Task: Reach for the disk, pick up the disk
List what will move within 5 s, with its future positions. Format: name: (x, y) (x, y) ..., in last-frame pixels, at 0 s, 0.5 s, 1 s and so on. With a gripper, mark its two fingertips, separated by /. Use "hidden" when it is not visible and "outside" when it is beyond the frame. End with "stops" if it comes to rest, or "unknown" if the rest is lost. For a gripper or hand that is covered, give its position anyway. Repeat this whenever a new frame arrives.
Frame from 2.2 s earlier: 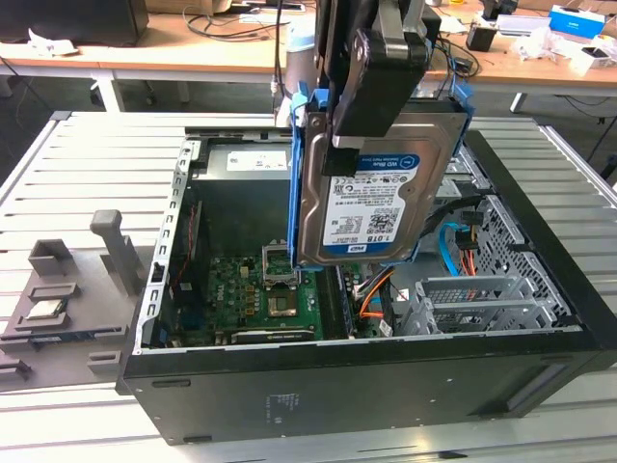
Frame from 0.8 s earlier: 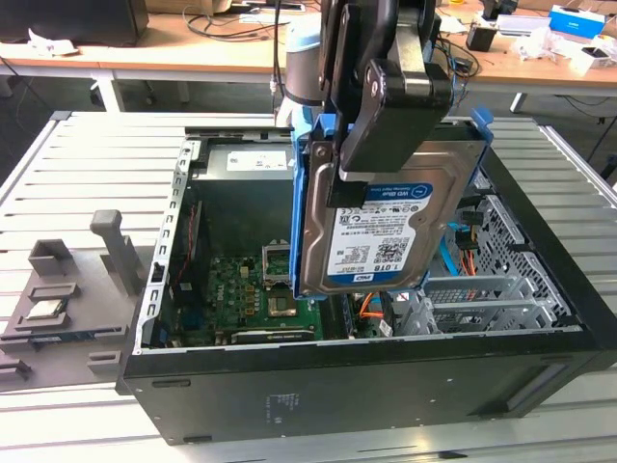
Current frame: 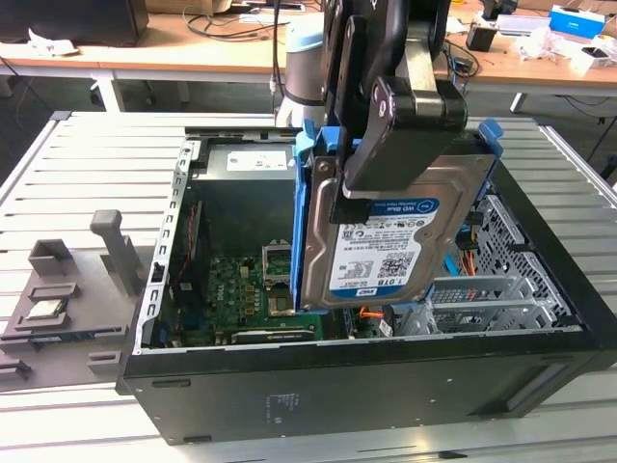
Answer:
hard disk in blue caddy: (387, 220) (387, 222) (393, 224) (419, 223) (445, 223) (463, 223) (481, 222) (499, 222) (521, 222) (538, 222) (551, 222)
black two-finger gripper: (349, 221)/(348, 203) (350, 224)/(349, 205) (356, 226)/(355, 207) (388, 225)/(385, 207) (420, 225)/(415, 206) (443, 224)/(437, 206) (465, 224)/(458, 206) (487, 224)/(479, 205) (515, 223)/(505, 205) (536, 223)/(525, 205) (552, 223)/(541, 205)

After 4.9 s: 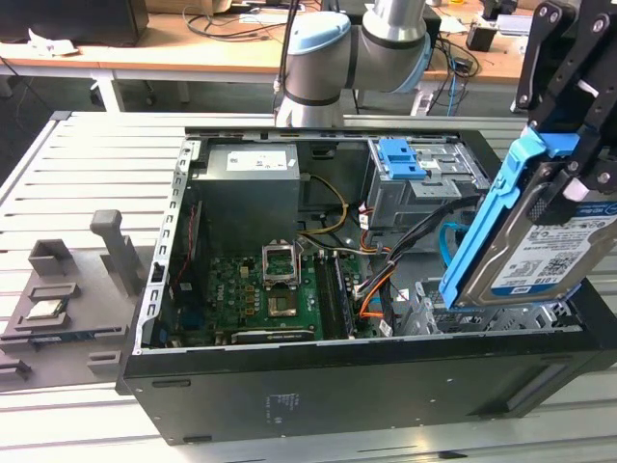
hard disk in blue caddy: (549, 222) (559, 222) (565, 223) (567, 231) (561, 231) (553, 230) (547, 227) (541, 223) (535, 220) (528, 222) (522, 224)
black two-finger gripper: (550, 223)/(538, 205) (563, 223)/(551, 205) (572, 224)/(559, 206) (571, 231)/(558, 213) (562, 231)/(550, 213) (552, 229)/(541, 211) (546, 225)/(534, 208) (539, 221)/(528, 204) (533, 217)/(522, 200) (526, 218)/(515, 202) (520, 219)/(510, 204)

